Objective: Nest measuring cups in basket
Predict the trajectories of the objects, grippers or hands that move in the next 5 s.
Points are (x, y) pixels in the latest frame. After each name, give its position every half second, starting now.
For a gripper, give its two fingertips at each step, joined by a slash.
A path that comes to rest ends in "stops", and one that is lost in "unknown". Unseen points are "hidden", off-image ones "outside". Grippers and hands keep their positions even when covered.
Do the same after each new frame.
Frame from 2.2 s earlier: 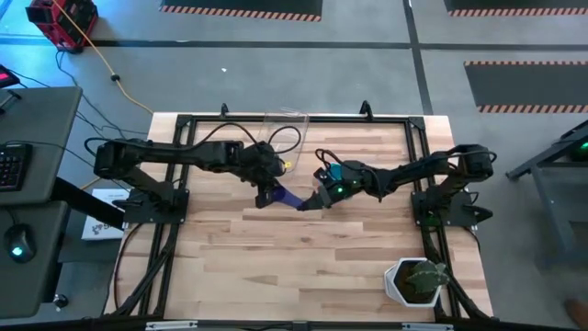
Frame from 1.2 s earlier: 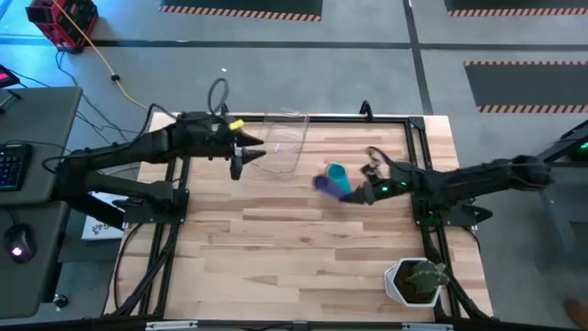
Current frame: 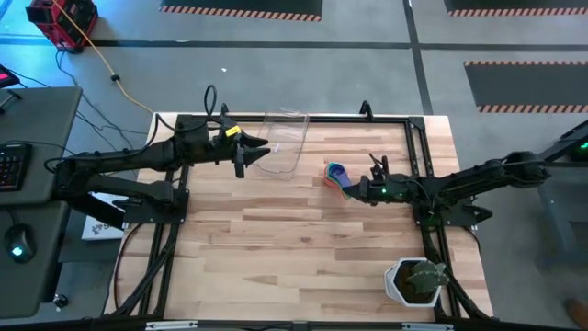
robot's right gripper: (342, 189)/(344, 191) (346, 193)/(350, 196) (349, 195)/(350, 196) (346, 189)/(346, 189) (346, 191)/(346, 191) (347, 187)/(347, 187) (354, 199)/(359, 201) (349, 190)/(353, 193) (343, 189)/(346, 193) (339, 194)/(340, 194) (339, 190)/(339, 190)

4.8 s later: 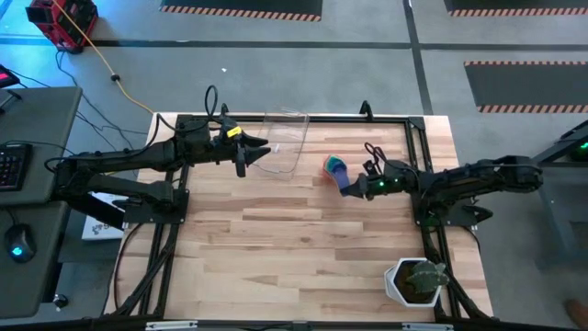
robot's left gripper: (269, 142)/(271, 149) (269, 142)/(271, 149) (269, 142)/(271, 149) (269, 142)/(271, 149) (269, 142)/(271, 149) (269, 142)/(271, 149) (269, 142)/(271, 149) (269, 142)/(271, 149) (269, 142)/(271, 149) (268, 139)/(271, 146) (276, 151)/(279, 158)
robot's right gripper: (339, 191)/(339, 191) (338, 186)/(338, 186) (334, 186)/(334, 186) (335, 182)/(335, 182) (336, 183)/(337, 185) (340, 180)/(341, 183) (342, 177)/(346, 181) (344, 169)/(349, 169) (350, 175)/(351, 174) (349, 179)/(349, 179) (344, 186)/(344, 186)

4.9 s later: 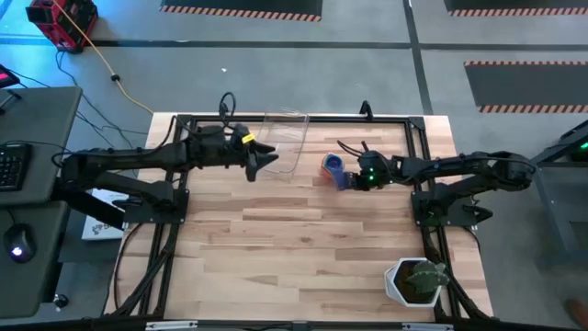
teal measuring cup: (335, 170) (334, 170) (334, 170) (334, 170) (334, 170) (334, 170) (334, 169) (334, 168) (334, 166) (335, 164) (349, 165)
green measuring cup: (334, 170) (334, 170) (334, 170) (334, 170) (334, 170) (334, 170) (334, 169) (334, 168) (334, 167) (334, 165) (351, 166)
coral red measuring cup: (333, 171) (333, 171) (333, 171) (333, 171) (333, 171) (333, 171) (333, 170) (333, 169) (333, 168) (333, 166) (353, 168)
robot's left gripper: (276, 149)/(279, 156) (276, 153)/(279, 159) (254, 135)/(256, 143) stops
robot's right gripper: (345, 185)/(345, 185) (344, 188)/(344, 188) (360, 182)/(360, 182) (349, 193)/(351, 195) (347, 192)/(352, 198) (335, 192)/(339, 200) (334, 184)/(337, 192) (334, 184)/(338, 192) (337, 178)/(341, 186) (338, 178)/(341, 183) (338, 178)/(339, 181)

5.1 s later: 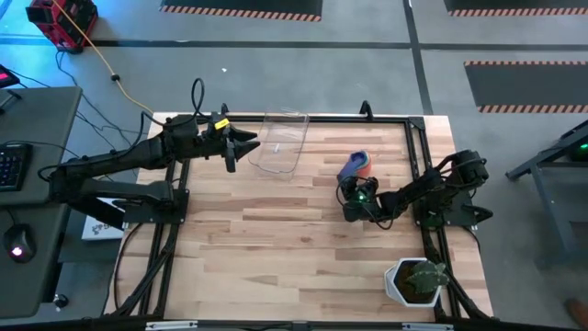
purple measuring cup: (350, 166) (349, 166) (344, 170) (336, 167) (328, 163) (327, 162) (327, 162) (327, 162) (337, 156) (349, 152) (359, 160)
teal measuring cup: (353, 165) (352, 166) (347, 169) (344, 165) (341, 158) (349, 149) stops
green measuring cup: (355, 166) (354, 167) (348, 170) (340, 172) (332, 174) (322, 179) stops
coral red measuring cup: (358, 168) (357, 169) (352, 171) (344, 174) (336, 177) (331, 180) stops
robot's right gripper: (338, 178)/(339, 181) (336, 180)/(337, 182) (330, 183)/(331, 185) (325, 186)/(326, 188) (317, 177)/(317, 178) (316, 173)/(316, 173) (316, 174)/(316, 174) (316, 174)/(316, 174) (315, 172)/(315, 172) (346, 169)/(346, 169) (362, 178)/(362, 178)

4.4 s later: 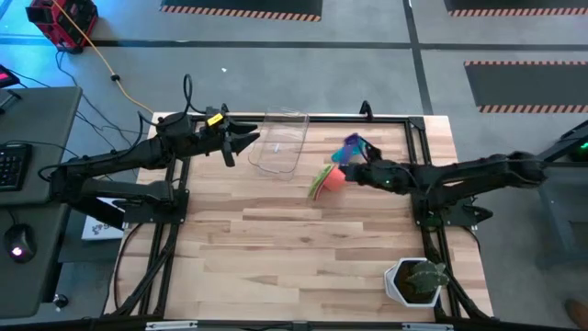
purple measuring cup: (347, 151) (357, 158) (367, 165) (368, 177) (340, 200) (317, 225) stops
robot's left gripper: (258, 127)/(260, 134) (258, 127)/(260, 134) (258, 126)/(260, 133) (258, 126)/(260, 133) (258, 126)/(260, 133) (258, 127)/(260, 134) (258, 128)/(260, 135) (280, 143)/(280, 144) (304, 158)/(304, 158) (319, 159)/(319, 159) (319, 169)/(319, 169)
robot's right gripper: (337, 167)/(337, 167) (360, 178)/(360, 178) (361, 177)/(364, 179) (356, 174)/(360, 178) (350, 171)/(353, 172) (347, 168)/(353, 166) (327, 160)/(332, 153) (349, 174)/(349, 174) (352, 194)/(352, 194) stops

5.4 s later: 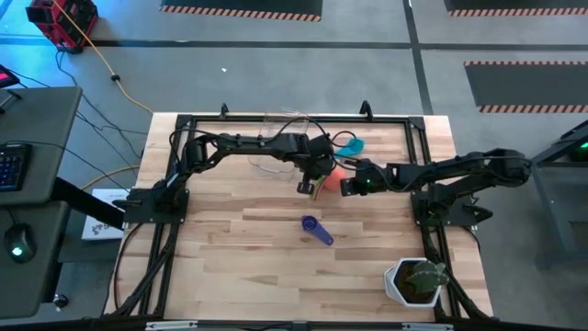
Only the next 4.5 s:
green measuring cup: (322, 180) (329, 184) (335, 188) (341, 191) (347, 186) stops
coral red measuring cup: (332, 180) (336, 183) (340, 186) (344, 189) (348, 186) stops
robot's left gripper: (320, 177)/(320, 177) (332, 180)/(332, 180) (341, 182)/(341, 182) (345, 180)/(345, 180) (346, 169)/(346, 169) (318, 159)/(318, 159) (298, 154)/(298, 154) (296, 149)/(296, 149) stops
robot's right gripper: (343, 187)/(343, 187) (346, 183)/(346, 183) (351, 189)/(351, 189) (356, 188)/(356, 188) (366, 182)/(366, 182) (362, 172)/(362, 172) (357, 144)/(360, 145) (347, 152)/(357, 158) (339, 149)/(347, 158) (344, 152)/(346, 153)

